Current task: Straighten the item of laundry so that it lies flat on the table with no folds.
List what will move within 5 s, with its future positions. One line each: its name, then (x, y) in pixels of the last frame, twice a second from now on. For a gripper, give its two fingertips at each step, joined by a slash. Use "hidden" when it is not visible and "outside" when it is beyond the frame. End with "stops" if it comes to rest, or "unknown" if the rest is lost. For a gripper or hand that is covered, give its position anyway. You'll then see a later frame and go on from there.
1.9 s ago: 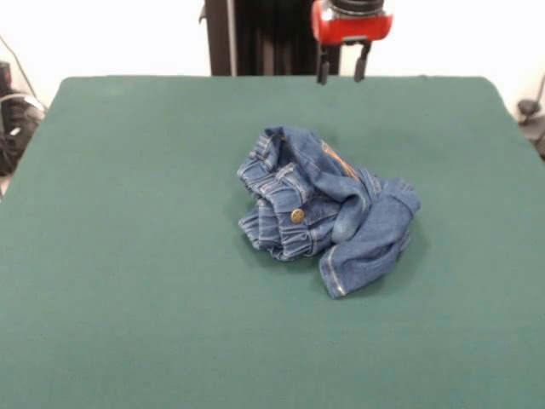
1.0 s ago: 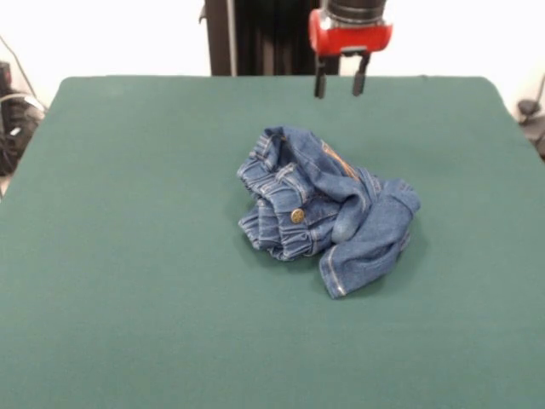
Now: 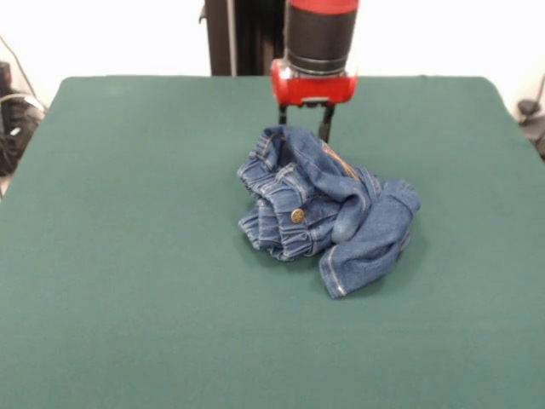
blue denim jeans: (325, 207) (325, 208) (325, 209) (325, 207) (326, 209) (329, 217) (329, 223) (329, 226) (329, 227) (319, 212) (276, 147)
red robot gripper: (282, 146)/(322, 145) (276, 169)/(317, 168) (274, 176)/(315, 175) (271, 151)/(314, 150) (272, 143)/(317, 141) (278, 161)/(326, 157) (276, 180)/(325, 176) (283, 203)/(313, 199) (288, 216)/(307, 211) (285, 157)/(305, 153) (265, 79)/(285, 75)

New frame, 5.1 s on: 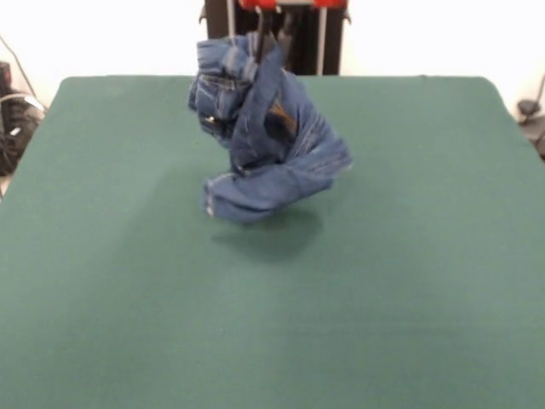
blue denim jeans: (266, 131) (249, 114) (229, 150) (226, 193) (233, 137) (208, 92) (217, 86) (211, 66) (221, 62) (149, 147) (173, 127)
red robot gripper: (261, 63)/(280, 60) (236, 23)/(258, 21) (206, 47)/(229, 45) (228, 96)/(250, 94) (217, 37)/(238, 35) outside outside outside outside outside outside

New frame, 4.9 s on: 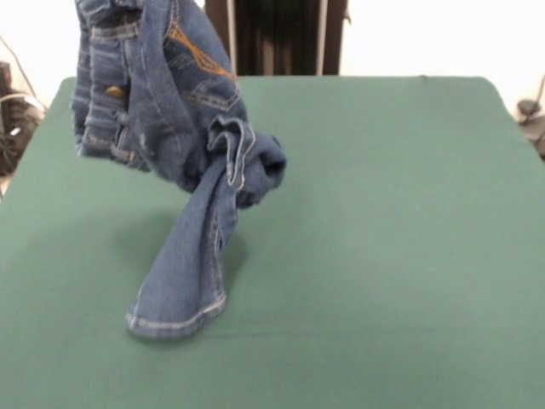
blue denim jeans: (173, 134) (173, 101) (176, 102) (177, 84) (178, 72) (194, 127) (222, 200) (230, 225) (225, 228) (229, 222) (230, 193)
red robot gripper: outside outside outside outside outside outside (227, 94)/(249, 92) (236, 112)/(257, 110) (230, 126)/(249, 123) (220, 125)/(238, 123) (213, 96)/(230, 95)

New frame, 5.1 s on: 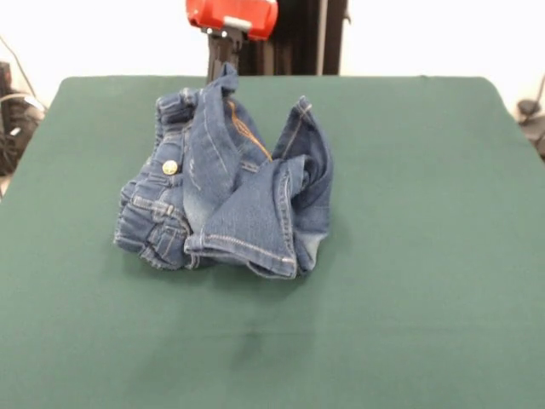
blue denim jeans: (230, 187) (229, 175) (232, 178) (238, 181) stops
red robot gripper: (212, 89)/(229, 88) (209, 68)/(226, 67) (216, 77)/(232, 76) (231, 95)/(245, 94) (221, 101)/(253, 102) (214, 100)/(251, 100) (209, 90)/(249, 90) (198, 74)/(242, 77) (204, 98)/(255, 100) (225, 143)/(278, 140) (239, 178)/(290, 173)

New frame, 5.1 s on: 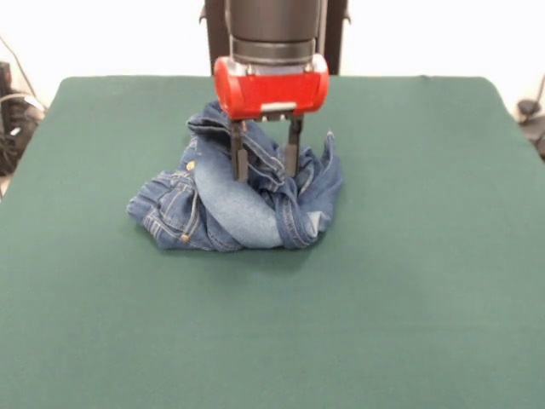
red robot gripper: (240, 181)/(291, 176) (271, 180)/(292, 177) (276, 163)/(289, 161) (271, 98)/(284, 97) (294, 51)/(309, 51) (282, 73)/(325, 72) (268, 92)/(322, 91) (258, 97)/(310, 96) (225, 120)/(274, 118) (212, 133)/(249, 131) (226, 136)/(241, 134)

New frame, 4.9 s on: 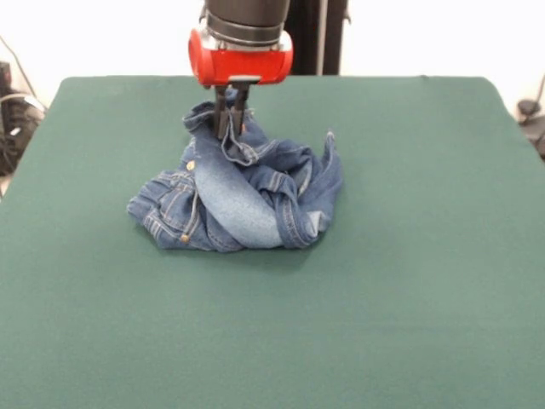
blue denim jeans: (238, 181) (239, 180) (249, 173) (253, 171) (254, 171) (261, 167) (264, 165) (267, 164) (273, 167) (272, 172) (272, 176)
red robot gripper: (221, 138)/(235, 136) (239, 131)/(255, 130) (305, 106)/(320, 102) (318, 101)/(333, 97) (324, 94)/(339, 89) (357, 79)/(372, 75) (369, 73)/(384, 69) (379, 72)/(394, 68) (414, 87)/(428, 84) (416, 112)/(430, 112) (411, 133)/(440, 137)

